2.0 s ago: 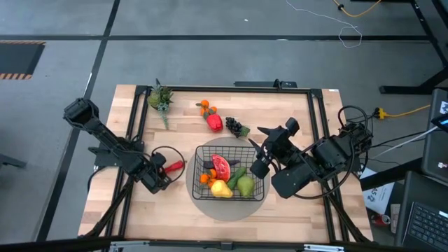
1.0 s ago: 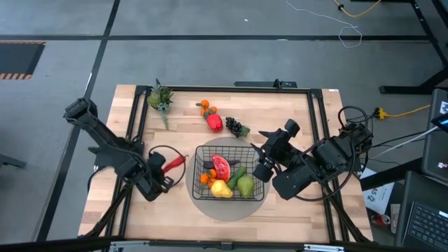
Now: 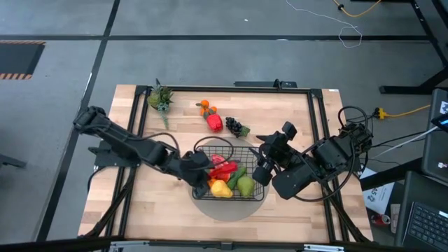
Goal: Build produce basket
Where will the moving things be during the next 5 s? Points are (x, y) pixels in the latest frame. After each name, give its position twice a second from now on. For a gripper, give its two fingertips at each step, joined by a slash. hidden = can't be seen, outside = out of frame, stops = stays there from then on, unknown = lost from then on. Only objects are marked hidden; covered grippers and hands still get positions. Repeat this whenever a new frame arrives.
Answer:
dark grape bunch: (237, 127) (237, 127) (237, 127) (237, 127) (237, 127) (237, 128) (239, 128) (243, 129) (246, 127) (234, 115) (227, 128)
robot's left gripper: (211, 178)/(212, 179) (211, 176)/(214, 181) (205, 157)/(207, 162) (183, 118)/(187, 123) (172, 99)/(177, 104) (170, 93)/(176, 98) (173, 95)/(178, 99) (173, 95)/(178, 100) (172, 96)/(177, 101) stops
robot's right gripper: (250, 149)/(257, 138) (251, 148)/(258, 137) (250, 117)/(259, 108) (233, 94)/(240, 86) (231, 113)/(237, 106) (230, 125)/(236, 119) (229, 132)/(238, 123) (236, 128)/(246, 122) (241, 125)/(244, 123) (232, 107)/(233, 107) (229, 123)/(229, 122)

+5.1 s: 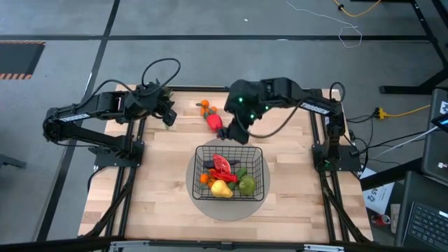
dark grape bunch: (227, 134) (230, 152) (232, 158) (234, 162) stops
robot's right gripper: (229, 129)/(229, 128) (232, 149)/(233, 146) (234, 157)/(236, 153) (235, 159)/(237, 156) (235, 160)/(236, 156) (233, 160)/(234, 156) (234, 161)/(236, 157) (231, 162)/(235, 152) (224, 120)/(229, 110) (199, 109)/(205, 101) (200, 111)/(205, 105)

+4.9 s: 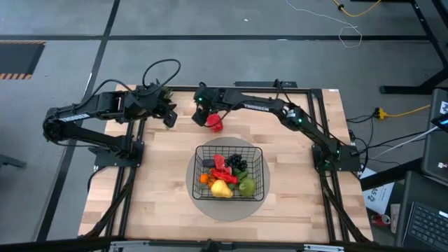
cluster of small oranges: (206, 109) (206, 109) (206, 108) (206, 107) (208, 104) (220, 124) (220, 147) (216, 164) (211, 169) stops
robot's right gripper: (199, 112)/(205, 105) (203, 110)/(209, 104) (204, 113)/(208, 109) (206, 109)/(206, 109) (211, 102)/(211, 102) (225, 116)/(225, 116) (228, 147)/(228, 147) (222, 158)/(222, 158) (218, 165)/(221, 157) (216, 159)/(220, 147) (211, 130)/(215, 119)

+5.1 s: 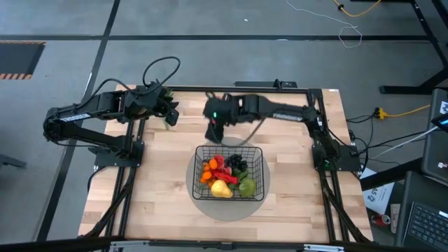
red bell pepper: (216, 127) (216, 127) (218, 127) (223, 122) hidden (227, 118) (228, 118) (228, 118) (228, 118) (229, 119) (232, 119)
robot's right gripper: (210, 126)/(214, 115) (204, 124)/(209, 116) (203, 140)/(208, 133) (218, 136)/(224, 129) (227, 133)/(232, 126) (237, 124)/(242, 116) (236, 126)/(241, 118) (236, 124)/(241, 116) (236, 122)/(241, 114) (209, 116)/(214, 109) (216, 123)/(220, 115)

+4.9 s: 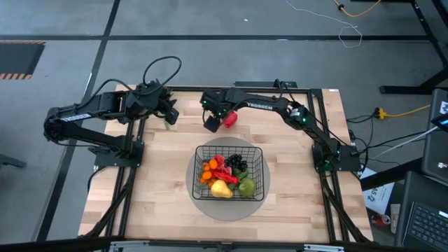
red bell pepper: (229, 119) (244, 121) (247, 122) (247, 122) (247, 122) (248, 121) (244, 116) (241, 114) stops
robot's right gripper: (212, 121)/(217, 113) (232, 127)/(236, 119) (239, 120)/(242, 112) (238, 130)/(241, 124) (260, 134)/(263, 127) (256, 135)/(261, 131) (253, 125)/(258, 122) (245, 106)/(251, 104) (229, 123)/(233, 120) (241, 126)/(246, 123) (245, 119)/(250, 115)

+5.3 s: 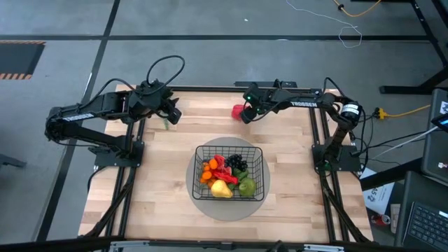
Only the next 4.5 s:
red bell pepper: (240, 113) (240, 113) (240, 113) (240, 113) (240, 113) (240, 113) (240, 112) (240, 112) (239, 108) (223, 110)
robot's right gripper: (249, 112)/(254, 108) (254, 116)/(259, 113) (257, 116)/(263, 113) (253, 120)/(257, 116) (252, 119)/(256, 115) (248, 117)/(253, 113) (248, 117)/(252, 113) (248, 117)/(250, 114) (250, 117)/(250, 117) (232, 108)/(233, 108)

